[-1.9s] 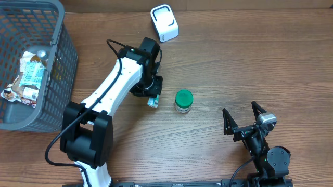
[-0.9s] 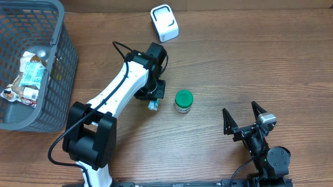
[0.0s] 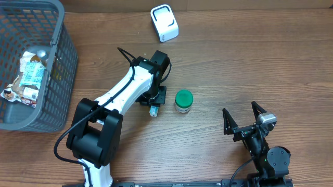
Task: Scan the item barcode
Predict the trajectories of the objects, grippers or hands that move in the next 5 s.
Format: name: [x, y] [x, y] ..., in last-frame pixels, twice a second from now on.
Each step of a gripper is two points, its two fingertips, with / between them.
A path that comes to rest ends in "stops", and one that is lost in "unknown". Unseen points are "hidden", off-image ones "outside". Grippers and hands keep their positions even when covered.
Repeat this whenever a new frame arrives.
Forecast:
brown and white snack bag: [27, 82] [27, 82] [27, 82] [27, 82] [27, 82] [27, 82] [27, 82] [27, 82] [27, 83] [29, 87] [29, 89]
robot's left gripper: [150, 104]/[157, 105] [146, 104]/[160, 105] [148, 92]/[163, 93] [139, 76]/[155, 76] [130, 73]/[131, 73] [98, 26]/[103, 26] [42, 18]/[64, 15] [49, 26]/[69, 24] [57, 30]/[65, 29] [56, 29]/[60, 28] [56, 29]/[60, 28]

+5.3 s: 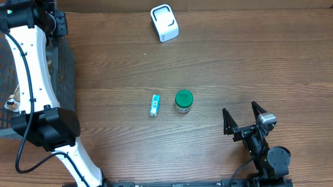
gray plastic basket: [32, 71] [32, 71] [34, 64] stops
brown and white snack bag: [29, 89] [29, 88] [28, 82] stops
robot's left gripper: [57, 28]/[61, 28] [59, 27]/[61, 27] [60, 25]/[66, 25] [38, 10]/[69, 10] outside/[32, 11] [5, 41]/[32, 34] [27, 55]/[48, 49] [36, 57]/[55, 52] [40, 59]/[56, 55] [39, 61]/[53, 57] [41, 62]/[53, 59]

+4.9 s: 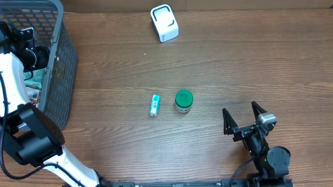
yellow bottle with silver cap: [51, 65] [48, 60] [11, 19] [16, 3] [87, 37] [126, 61] [142, 63] [142, 65] hidden [142, 74] [143, 75]
robot's left gripper: [40, 62]/[53, 58] [39, 57]/[47, 54] outside/[3, 12] outside [78, 37]/[87, 35] [122, 52]/[130, 52] [137, 52]/[145, 52] [139, 55]/[147, 55] [137, 63]/[144, 63] [138, 68]/[145, 68] [137, 68]/[144, 67]

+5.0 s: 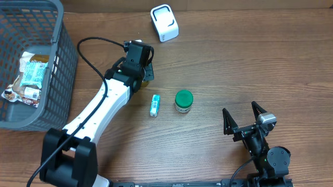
robot's left gripper: [137, 68]/[144, 67] [130, 70]/[151, 66] [121, 55]/[147, 54] [83, 40]/[119, 39] [45, 38]/[83, 34] outside/[16, 25] outside outside/[27, 62] [17, 83]/[41, 71] [17, 87]/[37, 75] [21, 87]/[37, 77]

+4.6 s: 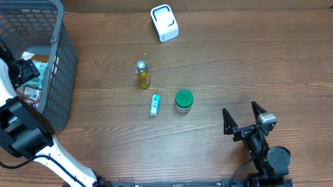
teal soft packet: [34, 74] [34, 74] [34, 74] [22, 60] [21, 39] [59, 42] [96, 50] [107, 60] [116, 74] [124, 89] [133, 103]
robot's left gripper: [18, 87]/[37, 76] [21, 88]/[37, 78] [33, 85]/[34, 85] [24, 72]/[24, 72] [7, 42]/[8, 42] [56, 56]/[56, 56] [90, 62]/[90, 62] [104, 71]/[104, 70] [119, 94]/[119, 94] [127, 106]/[127, 105] [131, 110]/[131, 110]

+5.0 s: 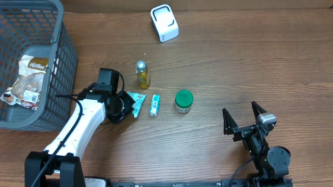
teal soft packet: [133, 103] [134, 99] [136, 94] [137, 94] [138, 96] [138, 97] [137, 99] stops
robot's left gripper: [131, 110]/[131, 110] [134, 104]/[134, 104] [135, 101]/[135, 101] [133, 113]/[140, 106] [133, 98]/[138, 95] [135, 98]/[136, 98] [135, 103]/[135, 103] [134, 101]/[134, 101] [134, 100]/[134, 100] [132, 89]/[132, 89] [118, 70]/[124, 70]

